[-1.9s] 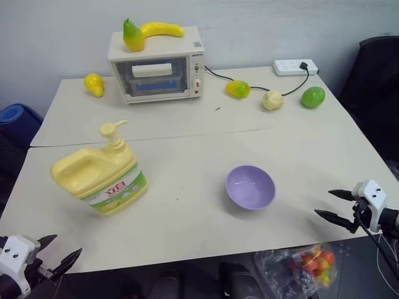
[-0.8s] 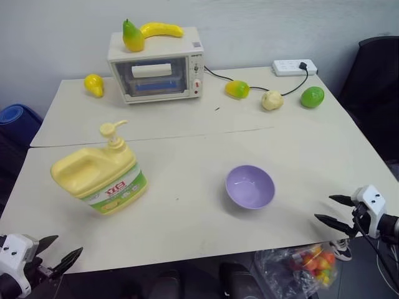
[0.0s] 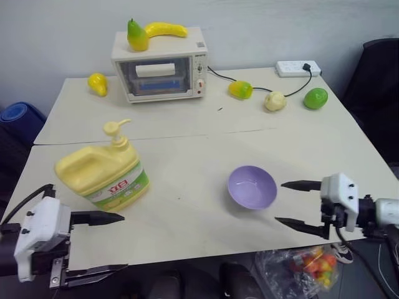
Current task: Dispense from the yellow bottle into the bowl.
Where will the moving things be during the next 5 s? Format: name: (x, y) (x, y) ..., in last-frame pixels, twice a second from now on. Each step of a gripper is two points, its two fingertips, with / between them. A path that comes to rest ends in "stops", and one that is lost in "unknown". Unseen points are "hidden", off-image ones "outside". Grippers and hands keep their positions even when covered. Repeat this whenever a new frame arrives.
purple bowl: (251, 188) (251, 188) (252, 187) (253, 187) (255, 185) (252, 183) (249, 183) (248, 181) (247, 177) (217, 160) (180, 140)
yellow bottle pump head: (114, 128) (111, 129) (111, 129) (111, 129) (111, 129) (111, 129) (111, 129) (111, 129) (111, 129) (104, 130) (95, 131)
left gripper: (125, 218)/(128, 265) (133, 217)/(138, 261) (137, 213)/(142, 256) (141, 209)/(145, 252) (143, 205)/(148, 247) (146, 201)/(151, 244) (147, 199)/(152, 241) (146, 194)/(152, 237) (144, 185)/(150, 227) (128, 164)/(133, 196) (109, 139)/(112, 159)
right gripper: (281, 185)/(274, 218) (258, 203)/(257, 210) (255, 203)/(254, 210) (253, 204)/(252, 209) (252, 203)/(251, 207) (250, 198)/(249, 208) (244, 197)/(244, 212) (241, 198)/(241, 209) (243, 195)/(243, 201) (217, 179)/(217, 185) (184, 159)/(184, 167)

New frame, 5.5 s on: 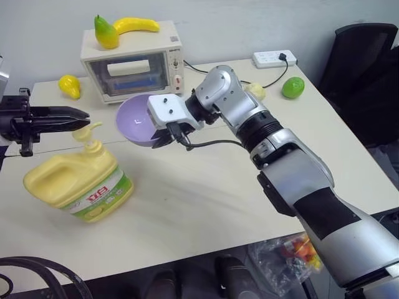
purple bowl: (143, 120) (130, 121) (120, 122) (114, 113) (113, 112) (113, 113) (113, 114) (113, 115) (114, 116) (116, 118) (117, 119)
yellow bottle pump head: (85, 132) (85, 132) (85, 132) (85, 132) (85, 132) (87, 133) (87, 134) (87, 135) (88, 136) (90, 137) (92, 139)
left gripper: (89, 115)/(90, 122) (89, 126)/(90, 129) (89, 128)/(89, 131) (87, 128)/(87, 132) (86, 129)/(86, 132) (84, 131)/(84, 135) (84, 132)/(84, 135) (83, 133)/(83, 136) (84, 134)/(84, 137) (85, 136)/(85, 139) (86, 137)/(86, 140)
right gripper: (151, 138)/(152, 148) (140, 139)/(142, 150) (130, 141)/(132, 151) (124, 133)/(125, 143) (123, 131)/(125, 142) (124, 132)/(125, 143) (124, 133)/(125, 144) (124, 135)/(125, 145) (124, 136)/(126, 147) (126, 138)/(127, 148) (127, 139)/(129, 149)

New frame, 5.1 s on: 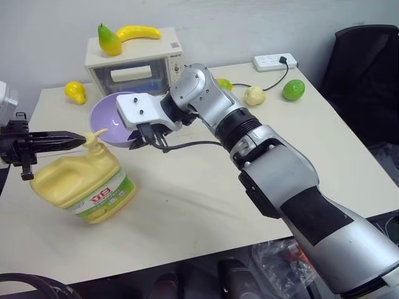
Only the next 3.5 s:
purple bowl: (117, 120) (119, 119) (120, 119) (131, 121) (178, 129) (235, 152) (249, 174) (251, 173)
yellow bottle pump head: (92, 139) (88, 137) (85, 136) (83, 136) (81, 137) (89, 134) (102, 129) (105, 128)
left gripper: (86, 138)/(86, 141) (83, 131)/(83, 135) (78, 126)/(78, 129) (77, 122)/(77, 126) (86, 127)/(86, 130) (93, 162)/(94, 181) (90, 205)/(97, 249) (91, 203)/(102, 244)
right gripper: (127, 140)/(129, 149) (129, 139)/(130, 149) (130, 139)/(132, 149) (140, 139)/(141, 149) (183, 144)/(182, 152) (236, 165)/(233, 173) (245, 181)/(244, 197) (247, 181)/(249, 207)

